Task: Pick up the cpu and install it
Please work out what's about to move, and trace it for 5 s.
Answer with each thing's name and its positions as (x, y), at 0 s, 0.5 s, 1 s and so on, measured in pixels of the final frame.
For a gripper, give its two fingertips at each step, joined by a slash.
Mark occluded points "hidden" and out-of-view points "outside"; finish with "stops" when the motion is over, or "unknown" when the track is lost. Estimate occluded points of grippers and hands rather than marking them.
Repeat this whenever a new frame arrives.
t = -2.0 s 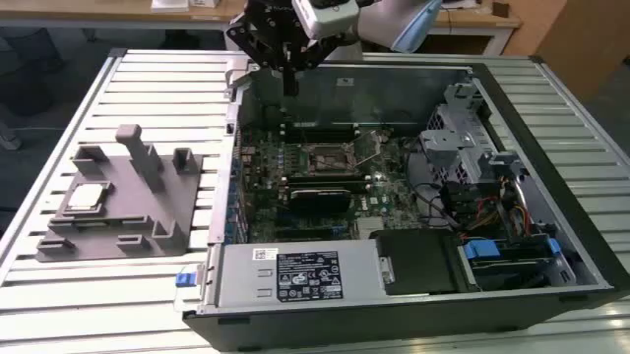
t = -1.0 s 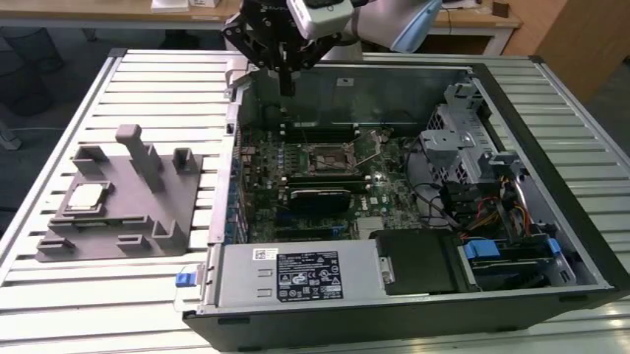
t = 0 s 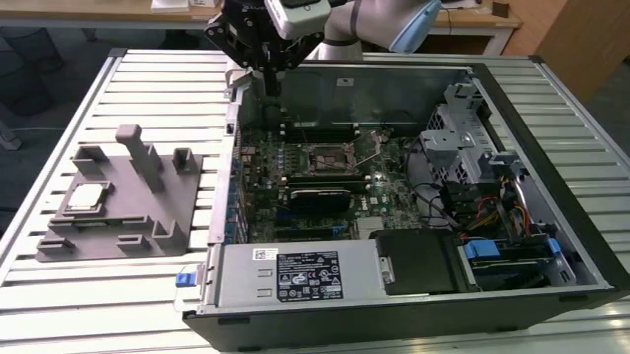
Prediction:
gripper: (273, 103)/(273, 103) (269, 103)/(268, 103) (264, 104)/(264, 104) (260, 104)/(260, 104) (255, 104)/(254, 104) (247, 104)/(247, 104) (237, 105)/(236, 105) (226, 105)/(225, 105) (216, 105)/(216, 105) (208, 105)/(208, 105) (202, 106)/(202, 106)

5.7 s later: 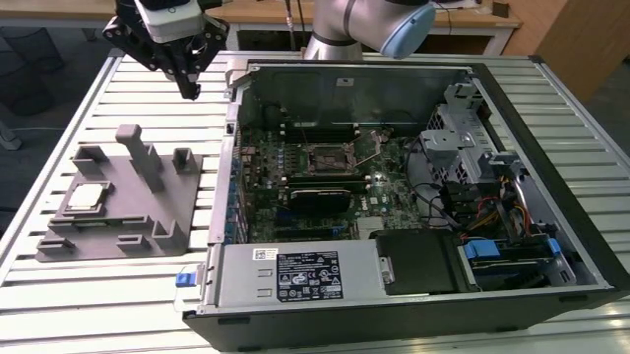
gripper: (194, 106)/(194, 106) (187, 107)/(187, 107) (179, 107)/(179, 107) (172, 108)/(172, 108) (166, 108)/(166, 108) (157, 109)/(157, 109) (145, 109)/(144, 109) (128, 110)/(127, 110) (110, 111)/(109, 111) (103, 111)/(103, 111) (93, 112)/(92, 112)

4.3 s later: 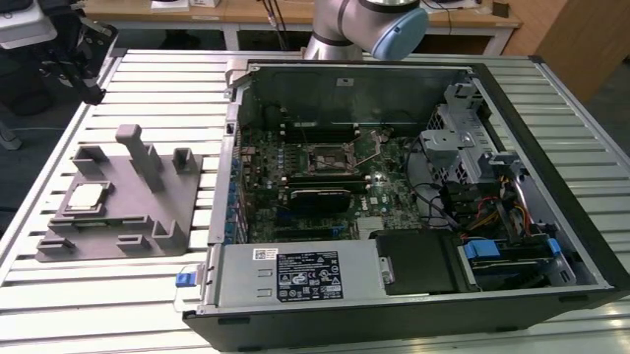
gripper: (103, 111)/(103, 111) (100, 112)/(99, 112) (83, 113)/(82, 113) (73, 116)/(73, 116) (70, 121)/(69, 121) (67, 126)/(66, 126) (59, 128)/(59, 128) (49, 130)/(48, 130) (41, 131)/(41, 131) (35, 133)/(35, 133) (36, 136)/(36, 136)

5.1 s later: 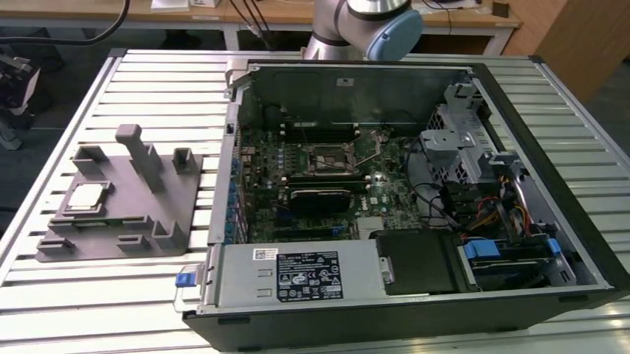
gripper: (37, 137)/(36, 137) (39, 140)/(39, 140) (41, 143)/(40, 143) (45, 147)/(44, 147) (53, 152)/(43, 151) (64, 155)/(39, 155) (73, 159)/(39, 158) (77, 162)/(43, 162) (80, 166)/(47, 166) (83, 171)/(50, 171) (86, 174)/(53, 175)

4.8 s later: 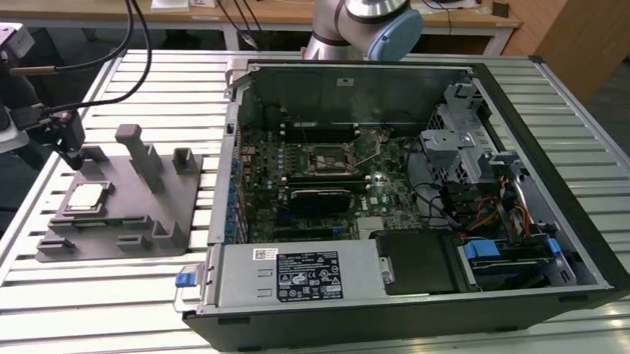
gripper: (85, 173)/(51, 173) (88, 177)/(55, 177) (90, 180)/(58, 181) (94, 184)/(58, 184) (97, 187)/(61, 188) (100, 190)/(64, 190) (101, 192)/(66, 192) (103, 194)/(68, 194) (105, 196)/(70, 196) (109, 198)/(70, 199) (111, 200)/(73, 200)

